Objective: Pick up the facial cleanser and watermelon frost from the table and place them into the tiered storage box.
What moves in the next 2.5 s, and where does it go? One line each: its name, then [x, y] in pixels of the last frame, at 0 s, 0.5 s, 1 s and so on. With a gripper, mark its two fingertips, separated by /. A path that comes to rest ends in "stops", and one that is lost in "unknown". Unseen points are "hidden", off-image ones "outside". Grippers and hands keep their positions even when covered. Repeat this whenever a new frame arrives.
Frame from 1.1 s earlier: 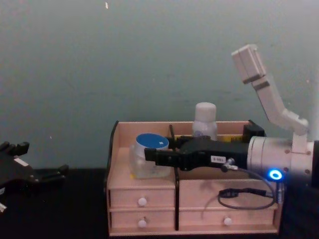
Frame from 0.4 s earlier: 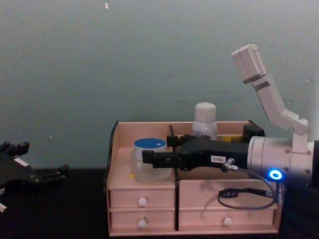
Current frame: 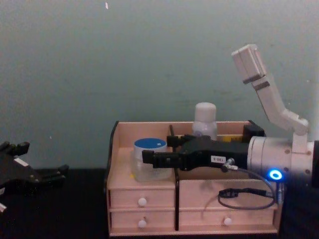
robot's right gripper: [145, 156]/[169, 141] [159, 133]/[185, 116] [232, 128]/[257, 109] outside outside [315, 186]/outside

